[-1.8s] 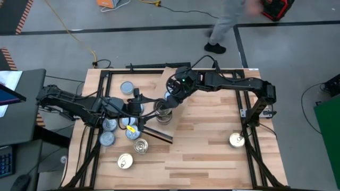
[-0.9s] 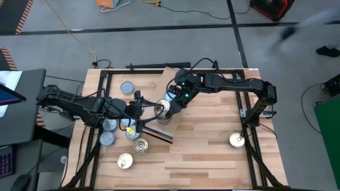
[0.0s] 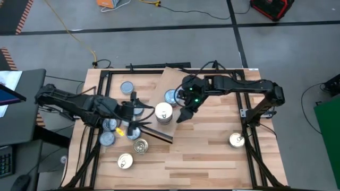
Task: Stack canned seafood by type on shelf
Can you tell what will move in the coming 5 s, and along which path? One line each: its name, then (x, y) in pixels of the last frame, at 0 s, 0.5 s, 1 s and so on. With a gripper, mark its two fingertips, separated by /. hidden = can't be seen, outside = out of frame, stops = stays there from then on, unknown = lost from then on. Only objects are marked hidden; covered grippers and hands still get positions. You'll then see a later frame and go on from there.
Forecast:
robot's left gripper: (153, 108)/(152, 122) (134, 133)/(131, 145) (126, 137)/(125, 149) (123, 134)/(125, 144) (123, 117)/(128, 125) (119, 104)/(125, 112) (123, 95)/(129, 101) (122, 86)/(129, 90) (118, 82)/(124, 85) (120, 84)/(125, 86) (125, 87)/(128, 89)
robot's right gripper: (177, 123)/(181, 118) (192, 129)/(196, 120) (188, 134)/(191, 126) (181, 137)/(185, 128) (181, 136)/(184, 127) (182, 137)/(185, 128) (182, 136)/(185, 127) (183, 124)/(186, 115) (182, 122)/(185, 112) stops

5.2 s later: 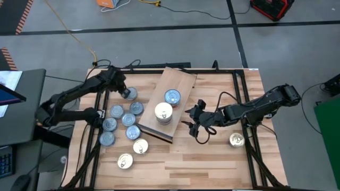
blue-lidded can with green label: (131, 94) (131, 94) (128, 92) (126, 91) hidden hidden (122, 85) hidden hidden (121, 84) (122, 82)
robot's left gripper: (123, 85)/(126, 87) (125, 91)/(127, 94) (126, 95)/(127, 97) (123, 93)/(125, 95) (124, 98)/(126, 100) (126, 95)/(127, 99) (127, 94)/(128, 97) (130, 82)/(131, 85) (122, 88)/(124, 92) (124, 83)/(126, 89) (120, 81)/(122, 86)

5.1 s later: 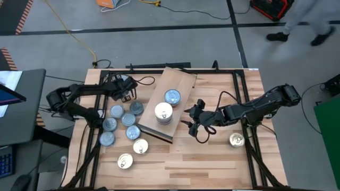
blue-lidded can with green label: (123, 82) (125, 81) (123, 85) hidden hidden hidden hidden (116, 83) (116, 83) (119, 82) (130, 77)
robot's left gripper: (121, 81)/(123, 86) (120, 86)/(121, 89) (123, 93)/(123, 93) (123, 93)/(123, 93) (126, 85)/(126, 93) (127, 82)/(125, 91) (127, 83)/(123, 90) (124, 78)/(123, 86) (121, 80)/(120, 88) (118, 82)/(117, 87) (128, 77)/(129, 81)
robot's right gripper: (181, 121)/(184, 112) (181, 122)/(184, 112) (181, 122)/(184, 112) (181, 122)/(184, 112) (182, 122)/(184, 112) (183, 111)/(186, 101) stops

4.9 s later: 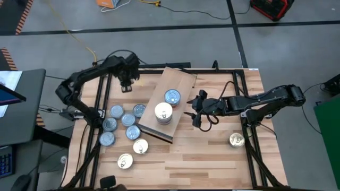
blue-lidded can with green label: (127, 79) (141, 70) (161, 68) (166, 74) (170, 80) (170, 84) (169, 88) stops
robot's left gripper: (126, 79)/(126, 83) (139, 68)/(141, 71) (160, 67)/(161, 68) (166, 76)/(167, 77) (169, 79)/(170, 80) (172, 78)/(173, 80) (172, 78)/(173, 79) (171, 80)/(172, 80) (172, 81)/(172, 82) (172, 81)/(172, 81) (170, 77)/(170, 78)
robot's right gripper: (184, 113)/(187, 103) (186, 106)/(189, 97) (194, 95)/(199, 87) stops

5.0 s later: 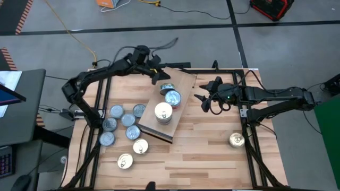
robot's left gripper: (170, 77)/(170, 78) (164, 75)/(165, 83) (168, 78)/(169, 87) (168, 77)/(169, 87) (169, 79)/(169, 88) (169, 79)/(171, 88) (162, 73)/(166, 80) (163, 79)/(168, 85) (163, 80)/(168, 87) (165, 84)/(170, 92) (166, 86)/(170, 91)

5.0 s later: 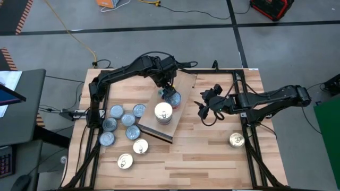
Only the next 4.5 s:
blue-lidded can with green label: (165, 92) (164, 92) (166, 90) (173, 84) (179, 84) (180, 84) (180, 84) (179, 83) stops
robot's left gripper: (166, 86)/(170, 91) (168, 87)/(171, 91) (169, 85)/(171, 89) (174, 78)/(176, 81) (180, 78)/(182, 80) (182, 80)/(184, 82) (180, 80)/(183, 82) (179, 78)/(181, 80) (177, 80)/(180, 85) (176, 80)/(178, 83)

